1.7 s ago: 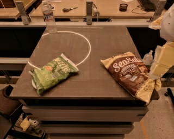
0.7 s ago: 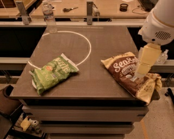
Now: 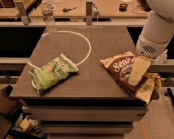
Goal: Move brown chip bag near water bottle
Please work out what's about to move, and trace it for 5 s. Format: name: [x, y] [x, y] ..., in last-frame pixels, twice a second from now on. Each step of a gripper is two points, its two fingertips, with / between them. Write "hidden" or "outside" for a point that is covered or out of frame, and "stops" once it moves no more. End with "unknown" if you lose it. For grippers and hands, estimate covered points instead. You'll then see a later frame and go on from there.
brown chip bag: [132, 75] [132, 75] [129, 76] [127, 76] stops
robot gripper: [133, 84]/[133, 69] [134, 89]/[135, 73] [130, 93]/[132, 77] [125, 95]/[128, 81] [125, 94]/[128, 86] [125, 94]/[127, 87] [125, 94]/[127, 87] [125, 94]/[127, 87] stops

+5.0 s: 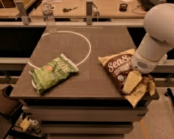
brown chip bag: [128, 74] [128, 74] [129, 74] [131, 73] [133, 73] [132, 61] [131, 49] [129, 39] [126, 31] [116, 25] [107, 17]
robot gripper: [126, 93]/[128, 87] [126, 92]/[128, 87] [126, 91]/[128, 86] [128, 90]/[130, 85] [129, 89]/[131, 84] [129, 79]/[130, 74] [129, 69]/[130, 64] [128, 60]/[129, 56] [126, 53]/[128, 49] [117, 45]/[118, 41] [107, 33]/[108, 30]

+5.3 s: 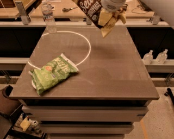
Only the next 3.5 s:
brown chip bag: [100, 11] [94, 11] [91, 14] [86, 12] [83, 11] [80, 10] [79, 11] [79, 11]
robot gripper: [101, 26]/[102, 23] [96, 24]/[97, 21] [94, 25]/[94, 22] [90, 24]/[90, 21] [85, 22]/[86, 19] [82, 22]/[83, 19] [81, 23]/[82, 20] [81, 23]/[82, 20]

